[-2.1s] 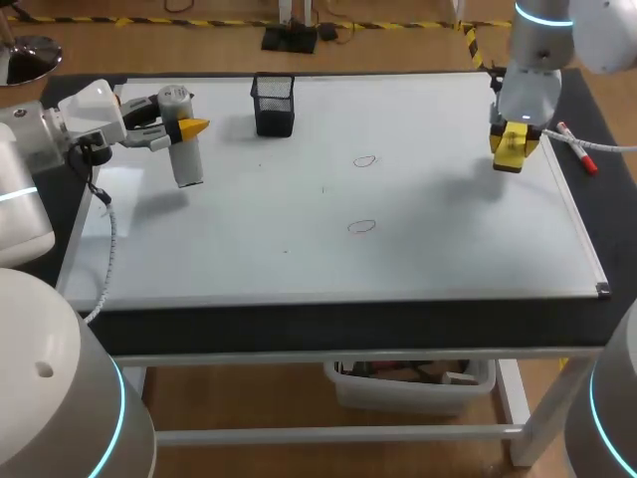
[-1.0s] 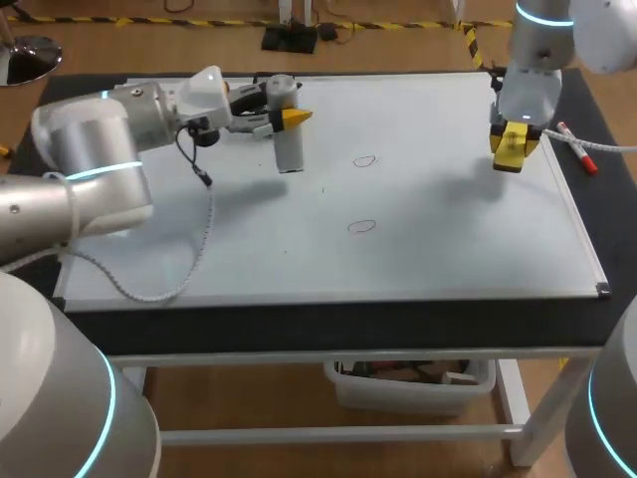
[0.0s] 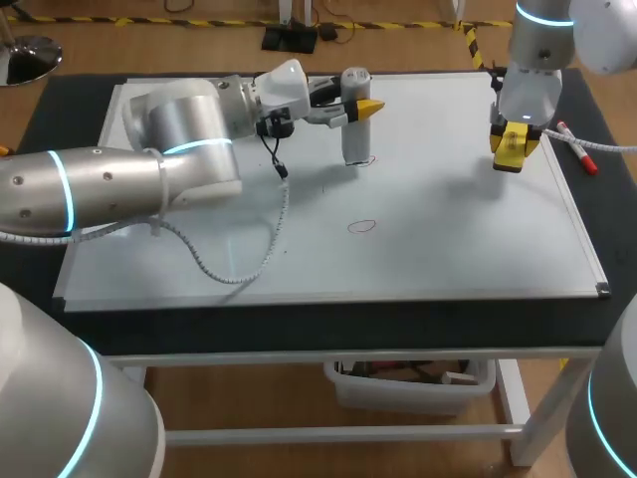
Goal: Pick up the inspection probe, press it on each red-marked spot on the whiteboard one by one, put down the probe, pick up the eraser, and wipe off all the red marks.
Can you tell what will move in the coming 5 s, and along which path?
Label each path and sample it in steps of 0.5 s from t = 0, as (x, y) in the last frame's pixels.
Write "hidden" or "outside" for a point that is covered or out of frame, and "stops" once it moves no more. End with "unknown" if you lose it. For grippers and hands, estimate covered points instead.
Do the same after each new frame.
gray cylindrical inspection probe: (356, 116) (361, 116) (366, 117) (368, 119) (368, 119) (359, 115) (340, 112) (288, 123) (237, 134) (198, 146) (195, 148)
yellow whiteboard eraser: (512, 145) (512, 145) (512, 145) (512, 145) (512, 145) (512, 145) (512, 145) (512, 145) (512, 145) (512, 145) (483, 132)
robot's left gripper: (369, 90) (377, 92) (381, 92) (382, 94) (381, 95) (383, 92) (356, 82) (305, 90) (246, 105) (205, 117) (203, 118)
robot's right gripper: (512, 149) (512, 149) (512, 150) (512, 150) (512, 150) (512, 150) (512, 150) (512, 150) (512, 150) (512, 150) (479, 136)

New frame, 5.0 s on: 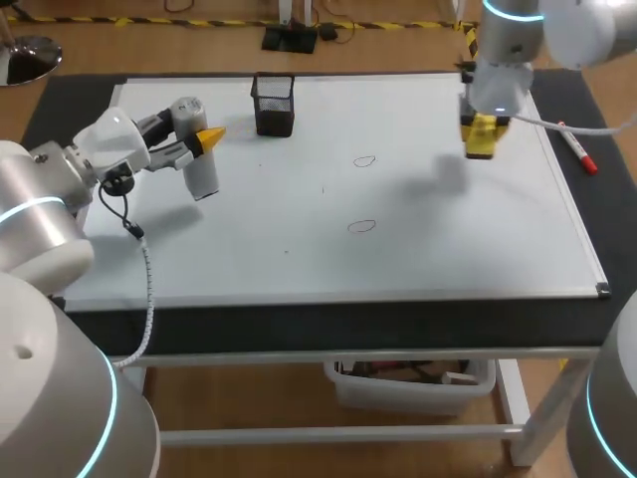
yellow whiteboard eraser: (483, 132) (424, 140) (365, 148) (367, 151) (368, 153) (369, 155) (391, 150) (414, 144) (451, 127) (486, 122) (493, 123)
robot's right gripper: (479, 136) (404, 140) (367, 152) (357, 157) (359, 161) (371, 159) (391, 157) (414, 152) (449, 130) (487, 127) (493, 128)

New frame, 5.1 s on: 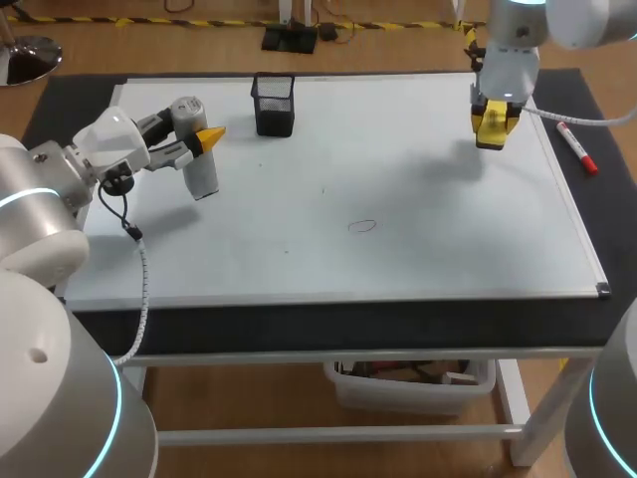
gray cylindrical inspection probe: (195, 148) (246, 162) (297, 176) (335, 183) (355, 182) (361, 182) (361, 183) (351, 175) (331, 165) (277, 153) (231, 154)
robot's left gripper: (202, 117) (254, 137) (315, 154) (355, 158) (374, 156) (376, 158) (377, 158) (377, 158) (345, 137) (288, 124) (238, 125)

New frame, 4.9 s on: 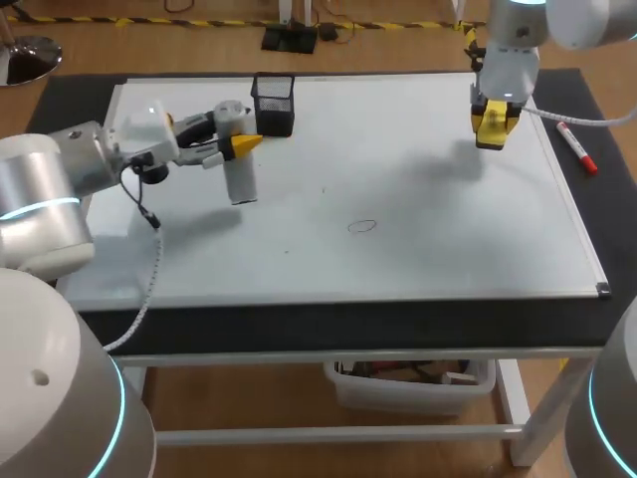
gray cylindrical inspection probe: (236, 152) (212, 161) stops
yellow whiteboard eraser: (494, 123) (492, 123) (446, 152) (393, 188) (358, 215) (352, 225) (358, 226) (368, 222) (387, 213) (404, 196) (420, 179)
robot's left gripper: (246, 123) (217, 132) stops
robot's right gripper: (493, 128) (493, 128) (451, 149) (390, 195) (357, 220) (353, 228) (358, 228) (370, 227) (389, 220) (410, 201) (425, 180)

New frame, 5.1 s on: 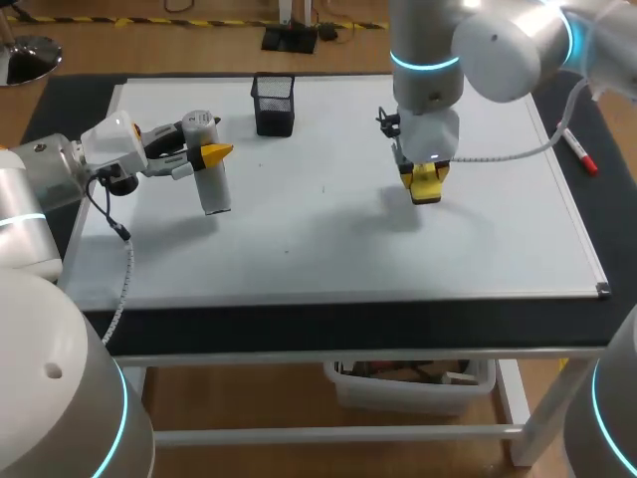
yellow whiteboard eraser: (423, 175) (408, 158) (392, 140) (380, 121) stops
robot's right gripper: (425, 180) (415, 178) (392, 143) (381, 122) (380, 118) (380, 119) (382, 109) (407, 71) (422, 46) (438, 24) (439, 20)

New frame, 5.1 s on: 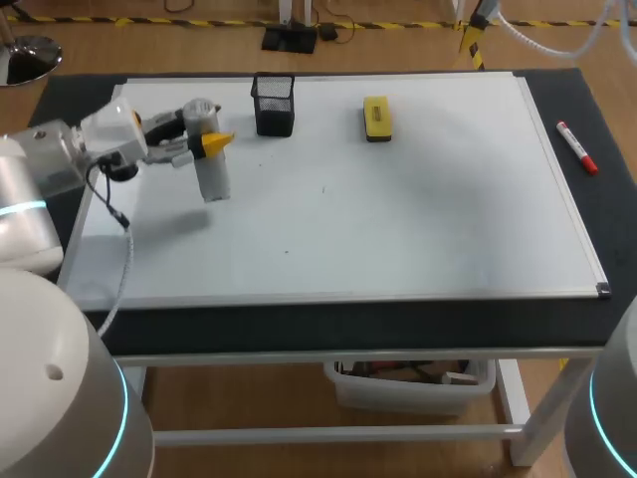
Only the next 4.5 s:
gray cylindrical inspection probe: (208, 150) (225, 95) (242, 59) (257, 39) (265, 39) (271, 43) (274, 51) (273, 60) (274, 70) (274, 76)
robot's left gripper: (217, 121) (237, 67) (253, 27) (269, 10) (278, 7) (284, 14) (286, 23) (285, 33) (287, 43) (286, 50)

